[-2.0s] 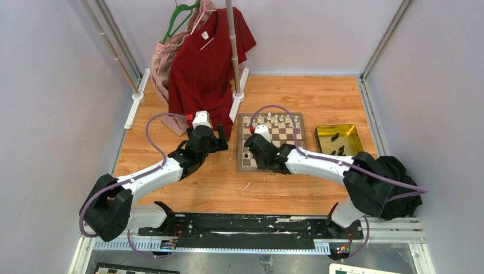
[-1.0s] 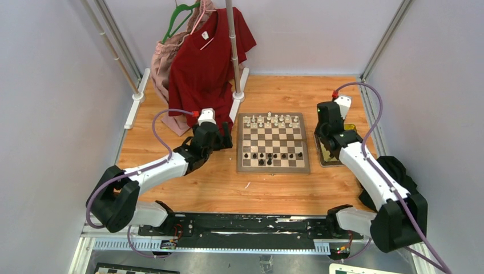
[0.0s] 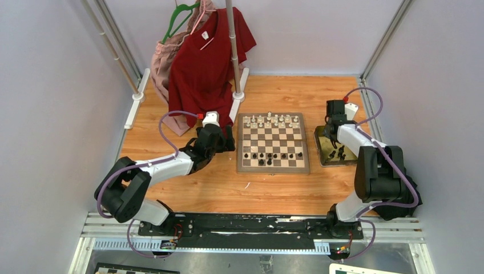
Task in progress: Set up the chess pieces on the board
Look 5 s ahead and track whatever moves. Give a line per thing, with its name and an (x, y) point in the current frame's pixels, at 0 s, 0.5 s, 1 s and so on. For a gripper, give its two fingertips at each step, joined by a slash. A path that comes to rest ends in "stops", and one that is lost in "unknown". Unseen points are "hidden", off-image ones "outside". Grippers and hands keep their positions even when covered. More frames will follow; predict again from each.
robot's right gripper: (330, 134)/(338, 138) (332, 134)/(340, 138) (334, 136)/(338, 138) (335, 137)/(335, 137) (325, 126)/(325, 126) (302, 145)/(302, 145) (296, 159)/(296, 159) (294, 161)/(294, 161) (293, 160)/(293, 160) (291, 160)/(295, 160) (292, 155)/(300, 155)

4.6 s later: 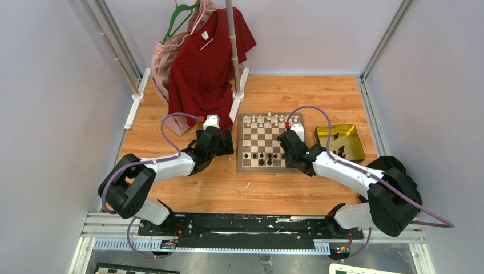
robot's right gripper: (290, 160)/(296, 160) (294, 153)/(301, 152) (330, 133)/(338, 136) (338, 135)/(346, 139) (335, 129)/(342, 133) (336, 131)/(339, 133) (336, 131)/(337, 132) (318, 127)/(320, 127) (303, 149)/(304, 149) (301, 159)/(303, 159) (300, 159)/(302, 159)

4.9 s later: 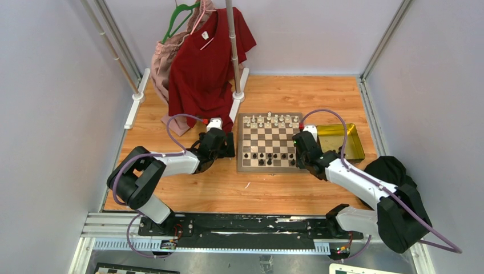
robot's right gripper: (301, 160)/(302, 160) (298, 159)/(303, 159) (302, 150)/(309, 150) (328, 144)/(334, 146) (334, 146)/(340, 149) (333, 148)/(338, 150) (334, 149)/(336, 150) (335, 147)/(337, 147) (312, 136)/(313, 137) (283, 153)/(285, 152) (277, 156)/(279, 156)

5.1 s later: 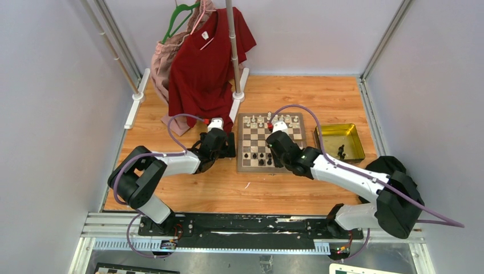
robot's right gripper: (276, 156)/(278, 156) (275, 158)/(277, 157) (276, 159)/(277, 158) (276, 158)/(278, 158) (274, 159)/(281, 156) (300, 137)/(307, 137) (341, 139)/(348, 143) (343, 142)/(349, 146) (341, 143)/(347, 147) (344, 145)/(345, 145) (343, 139)/(344, 139)

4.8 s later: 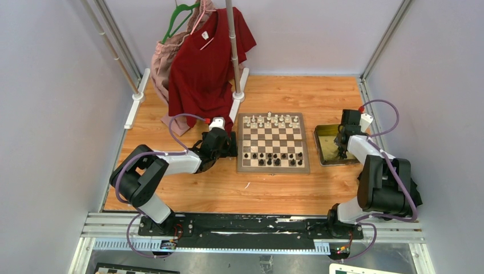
robot's right gripper: (344, 144)/(344, 144) (321, 128)/(321, 128) (282, 138)/(283, 137) (283, 150)/(284, 150) (286, 160)/(287, 160) (284, 158)/(284, 158) stops

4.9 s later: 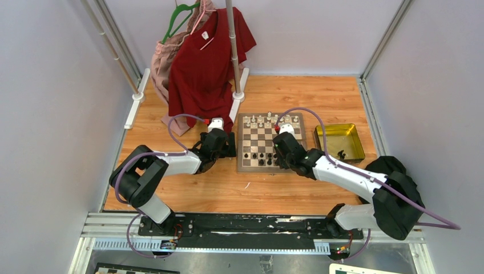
robot's right gripper: (282, 159)/(287, 158) (282, 160)/(287, 159) (282, 160)/(287, 159) (282, 160)/(286, 158) (286, 151)/(291, 150) (331, 137)/(337, 139) (337, 145)/(342, 148) (342, 146)/(346, 150) stops

